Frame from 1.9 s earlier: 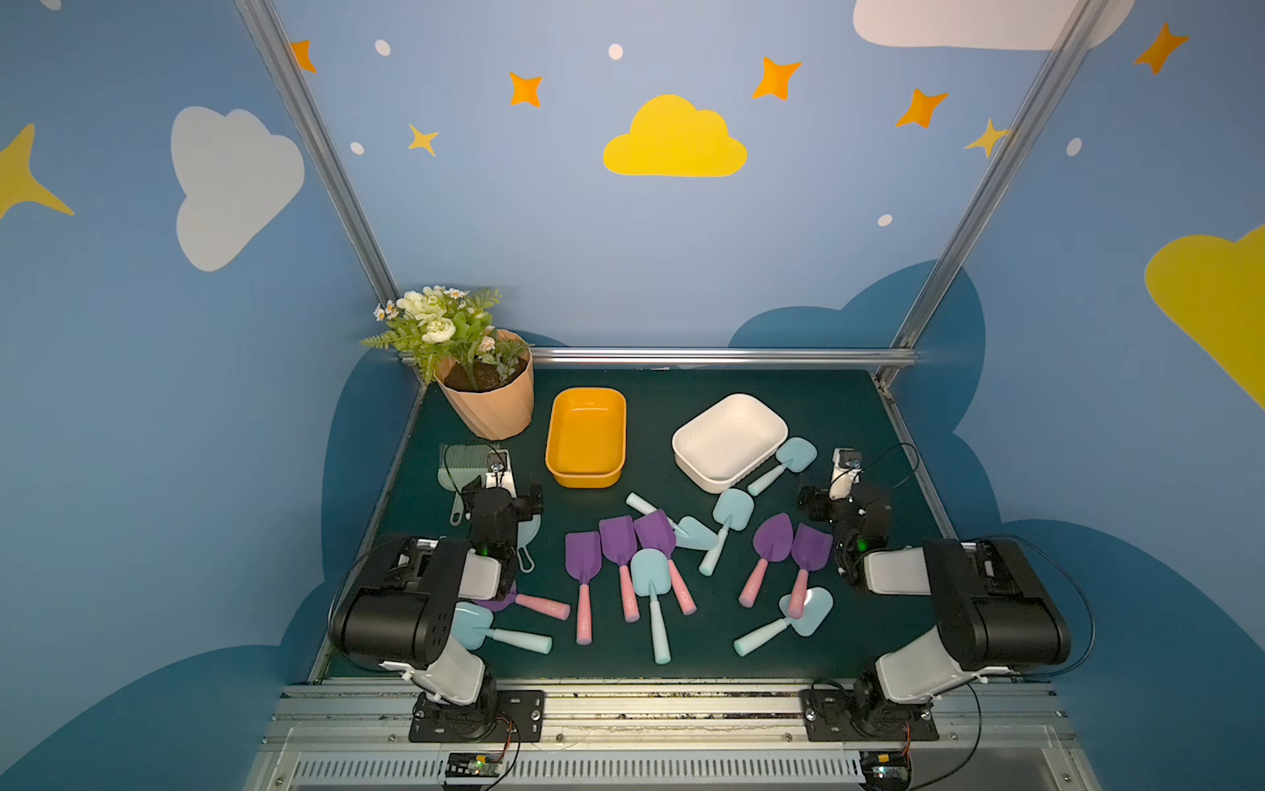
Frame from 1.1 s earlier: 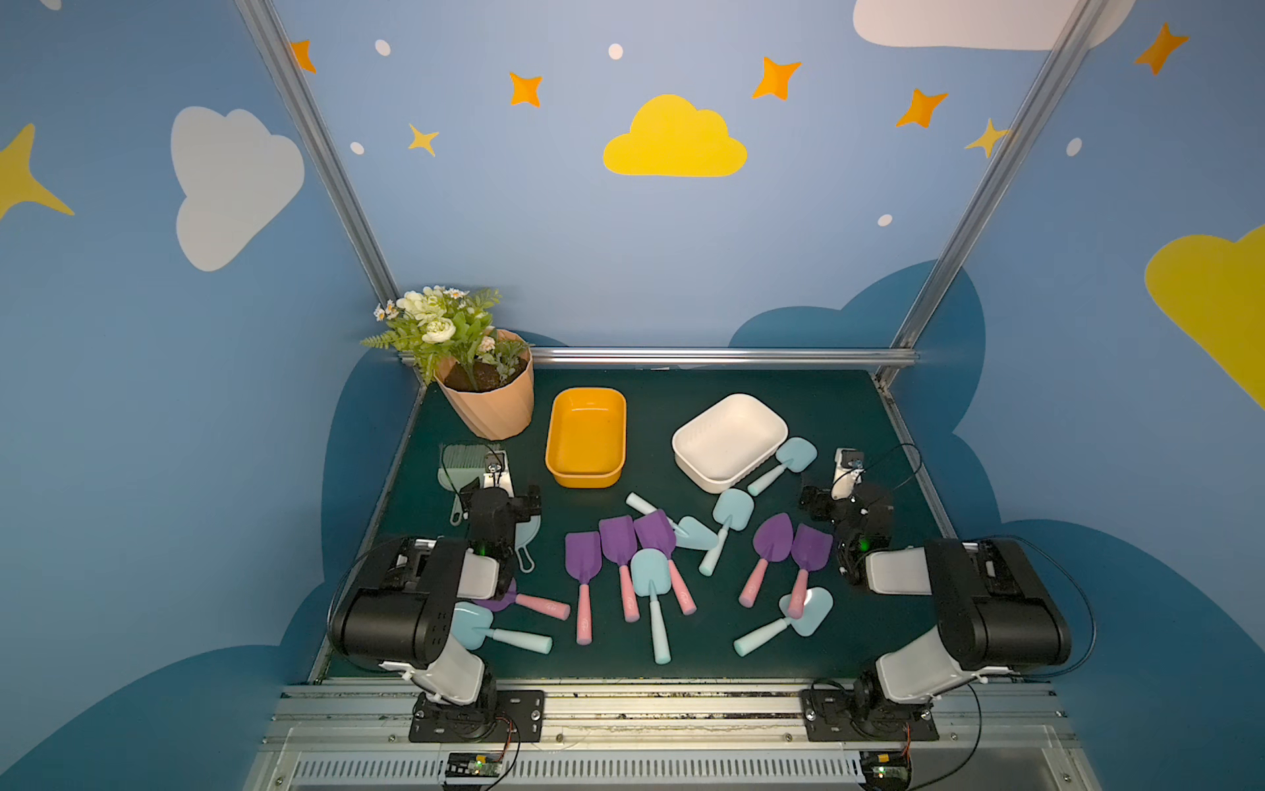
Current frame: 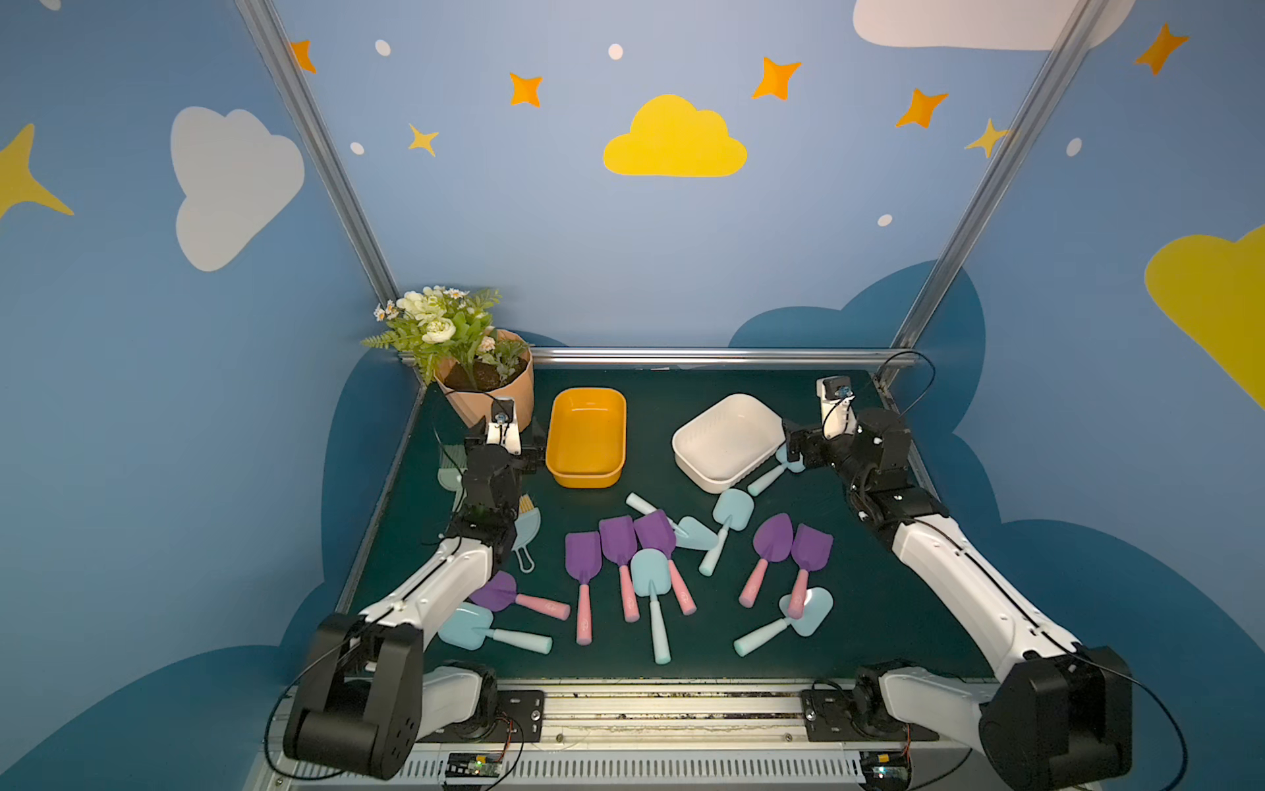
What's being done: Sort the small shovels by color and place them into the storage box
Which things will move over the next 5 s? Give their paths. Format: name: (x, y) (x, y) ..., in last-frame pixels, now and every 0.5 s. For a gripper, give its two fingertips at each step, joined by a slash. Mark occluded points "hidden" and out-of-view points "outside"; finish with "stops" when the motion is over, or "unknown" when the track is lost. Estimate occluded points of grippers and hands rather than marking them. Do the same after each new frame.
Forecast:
white storage box: (729, 441) (729, 441) (729, 441) (729, 441) (729, 441) (729, 441) (710, 437) (692, 437) (682, 443) (680, 451) (684, 455)
robot's left gripper: (484, 416)/(529, 416) (493, 402)/(534, 401) (528, 443)/(563, 437) (539, 438)/(568, 431) (547, 439)/(574, 434) (544, 446)/(570, 443) (548, 444)/(568, 443) (556, 449)/(564, 449) (558, 467)/(563, 467) (554, 471)/(557, 472) (557, 482)/(557, 482)
robot's right gripper: (787, 421)/(835, 410) (779, 421)/(812, 432) (751, 439)/(781, 457) (740, 448)/(767, 464) (739, 449)/(765, 463) (742, 454)/(762, 465) (744, 445)/(745, 445) (727, 441)/(728, 442) (716, 443)/(717, 444) stops

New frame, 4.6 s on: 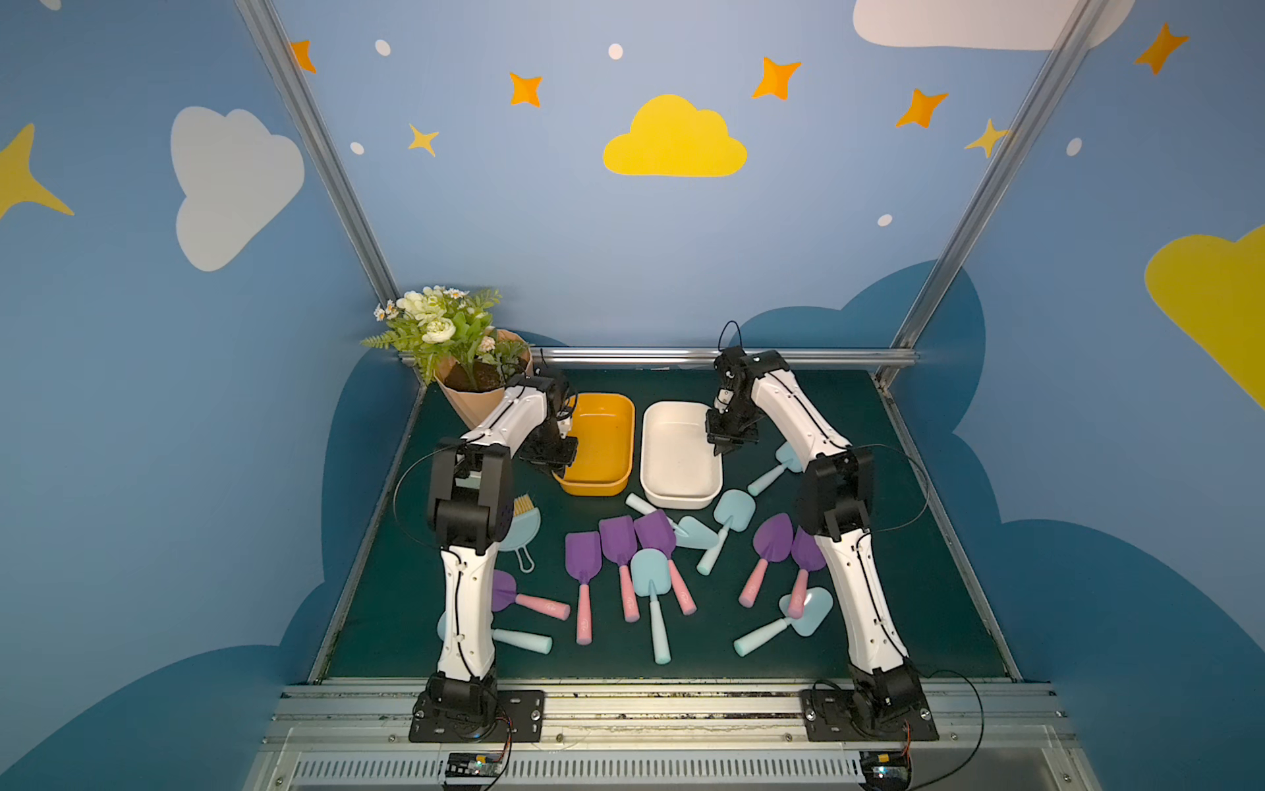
robot's left gripper: (556, 474)/(557, 474) (558, 483)/(558, 483) (549, 475)/(562, 477) (555, 461)/(555, 461) (539, 437)/(557, 438) (522, 441)/(543, 440) (532, 501)/(532, 501) (539, 547)/(560, 545) (552, 562)/(595, 563) (562, 566)/(605, 566) (566, 566)/(608, 568)
robot's right gripper: (716, 453)/(717, 453) (719, 452)/(720, 452) (719, 452)/(720, 452) (711, 450)/(730, 454) (713, 440)/(736, 444) (739, 433)/(763, 438) (762, 504)/(762, 504) (777, 551)/(788, 553) (787, 581)/(813, 589) (792, 596)/(824, 607) (785, 597)/(815, 610)

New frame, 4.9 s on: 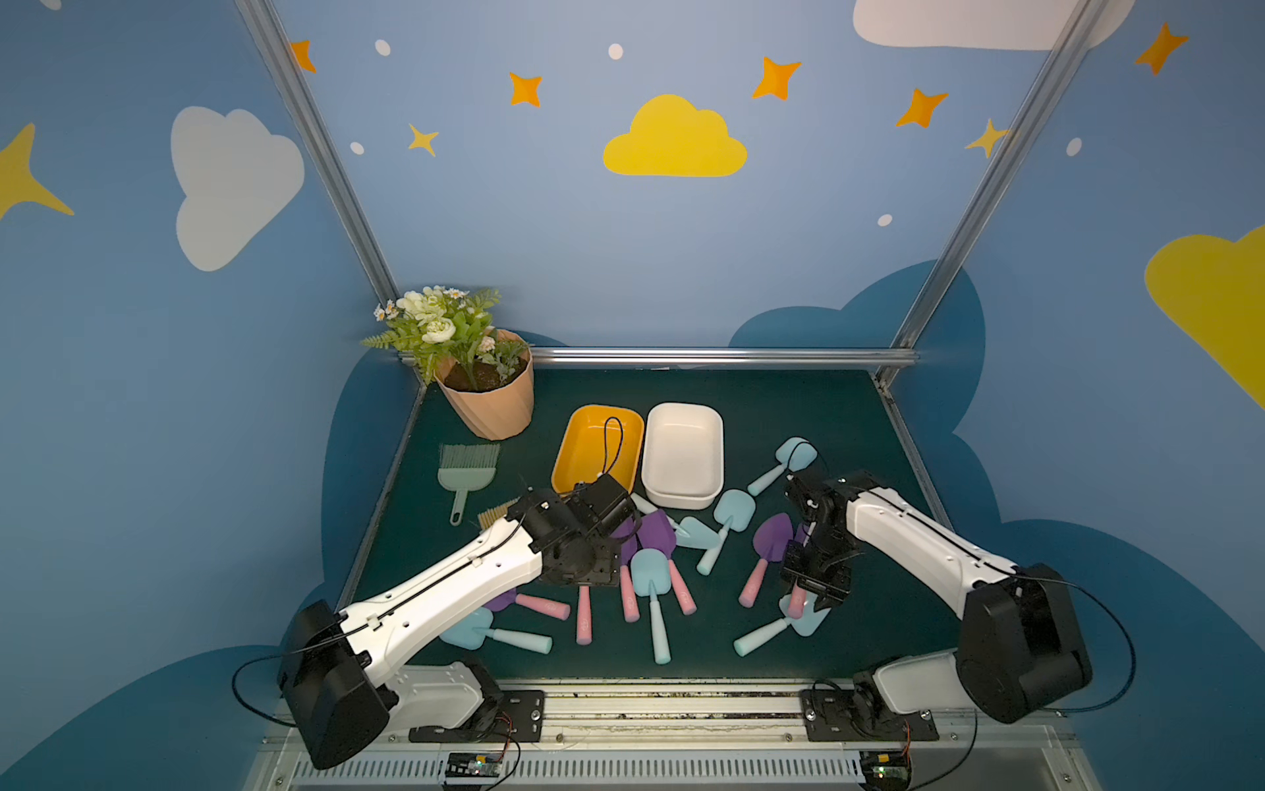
purple square shovel: (806, 564) (806, 564) (806, 564) (810, 564) (815, 529) (811, 459) (747, 428) (704, 435) (692, 439) stops
robot's left gripper: (565, 566)/(608, 567) (571, 566)/(612, 569) (573, 565)/(614, 569) (574, 565)/(613, 569) (574, 564)/(612, 568) (555, 537)/(594, 537) (539, 520)/(578, 517) (534, 523)/(573, 520) (531, 532)/(570, 528) stops
robot's right gripper: (785, 596)/(815, 609) (784, 600)/(812, 613) (786, 605)/(808, 616) (794, 604)/(805, 610) (808, 578)/(819, 583) (807, 500)/(820, 504) (736, 460)/(747, 462) (698, 469)/(708, 471) (684, 471)/(693, 473) (687, 473)/(696, 474) (687, 481)/(696, 482)

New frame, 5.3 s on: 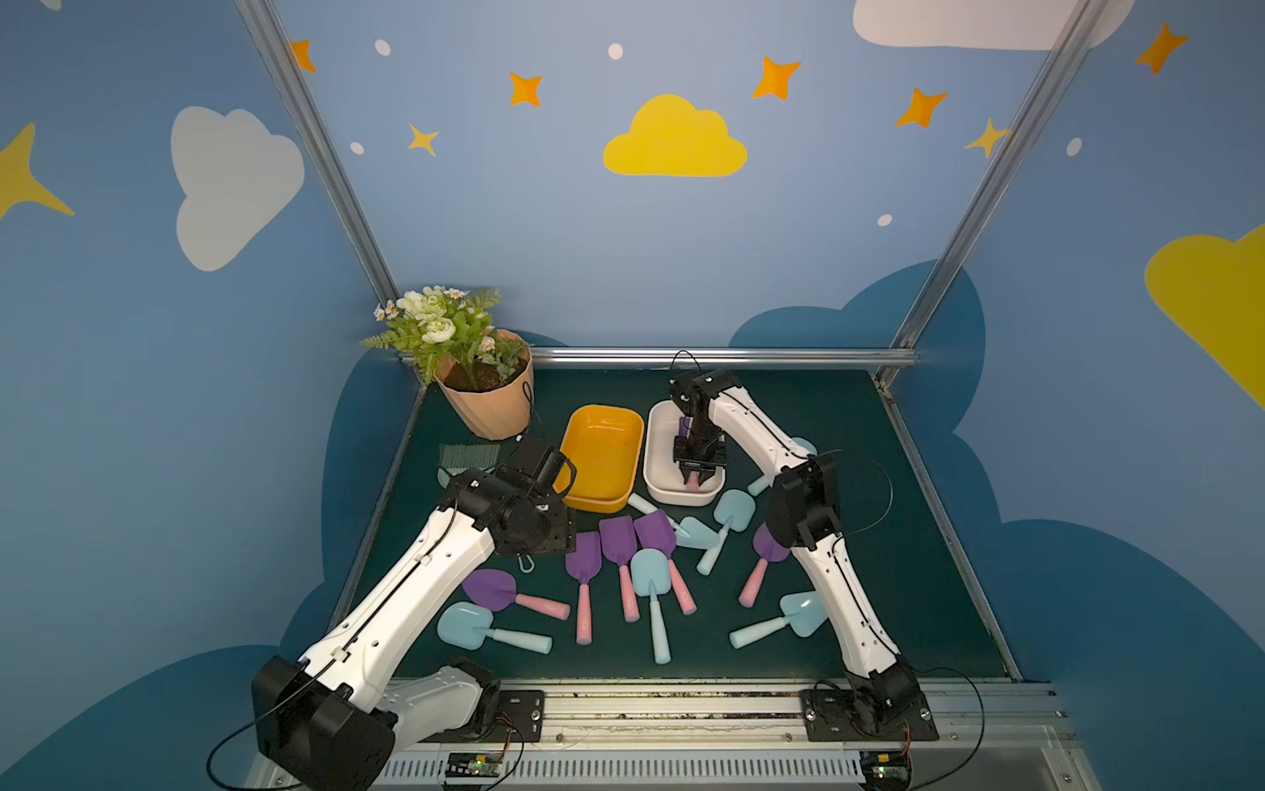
robot's left gripper: (530, 539)/(568, 535) (527, 540)/(567, 537) (526, 532)/(567, 527) (522, 535)/(566, 534) (508, 570)/(553, 559) (536, 606)/(567, 577) (539, 623)/(558, 585) (545, 624)/(560, 589) (553, 622)/(564, 596) (558, 615)/(563, 603) (558, 610)/(559, 606)
robot's right gripper: (686, 482)/(695, 483) (686, 484)/(696, 485) (689, 468)/(707, 470) (720, 448)/(741, 449) (756, 517)/(779, 517) (759, 523)/(783, 522) stops

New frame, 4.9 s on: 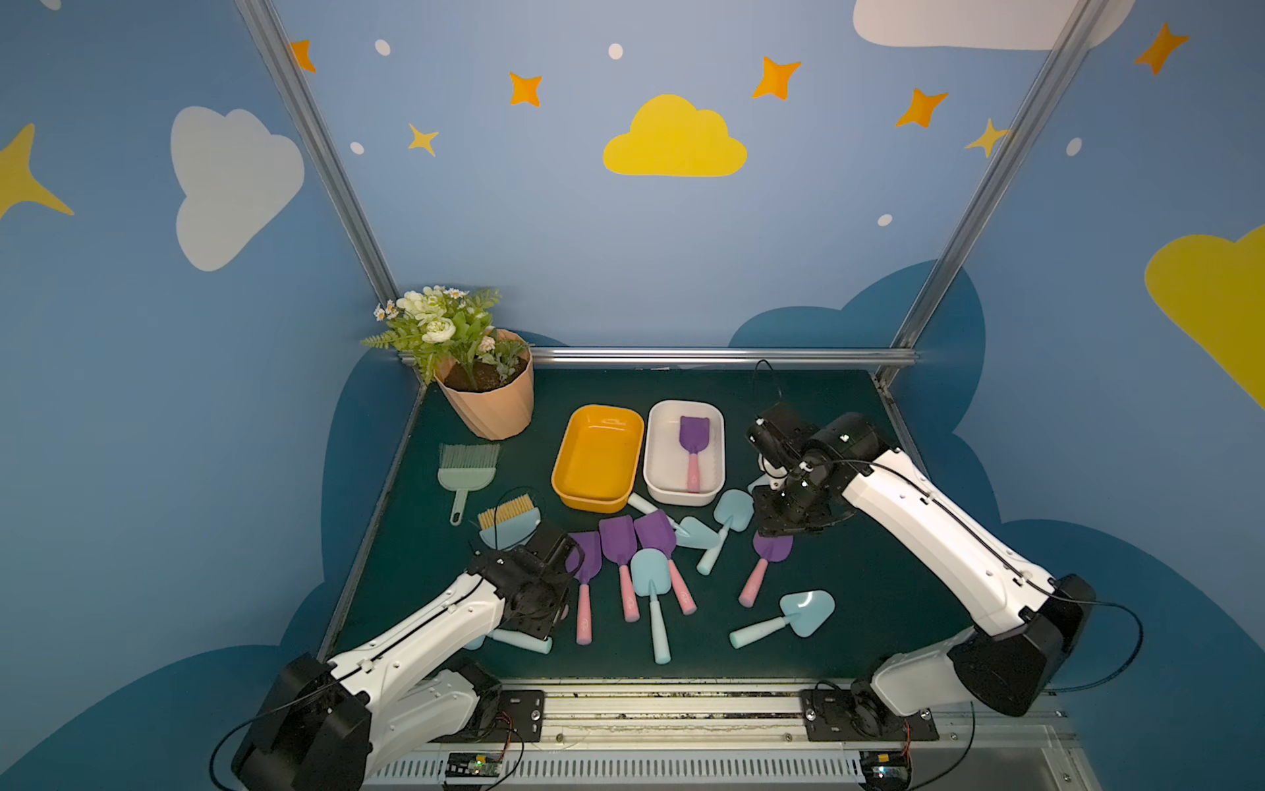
purple pointed shovel: (510, 591) (507, 575) (510, 514) (624, 418) (693, 415) (690, 441) stops
robot's left gripper: (558, 610)/(560, 606) (553, 601)/(555, 597) (559, 548)/(562, 545) (638, 456)/(642, 455) (684, 461)/(687, 462) (673, 473)/(676, 474) (666, 471)/(669, 471) stops
robot's right gripper: (761, 530)/(784, 529) (760, 532)/(782, 531) (762, 535)/(785, 533) (791, 540)/(814, 541) (817, 541)/(841, 543) stops

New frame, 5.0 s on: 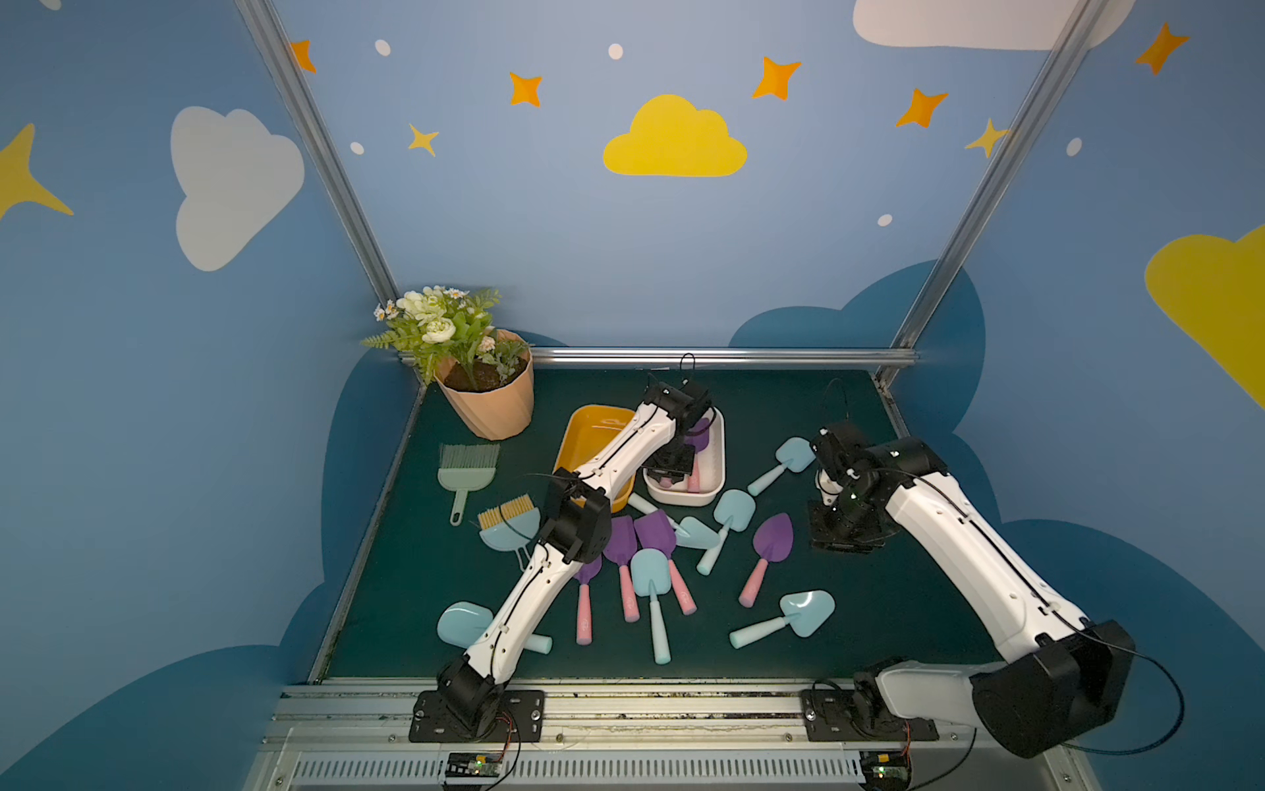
robot's left gripper: (663, 477)/(668, 477) (661, 478)/(666, 478) (657, 476)/(669, 478) (671, 438)/(692, 442) (617, 448)/(642, 452) (537, 522)/(565, 520) (510, 564)/(539, 557) stops
robot's right gripper: (812, 546)/(835, 548) (811, 546)/(834, 548) (812, 546)/(834, 548) (811, 542)/(833, 544) (815, 544)/(837, 549) (793, 564)/(817, 572) (774, 576)/(797, 584) (751, 581)/(772, 590) (741, 584)/(762, 593) (740, 592)/(757, 600) (748, 594)/(758, 598)

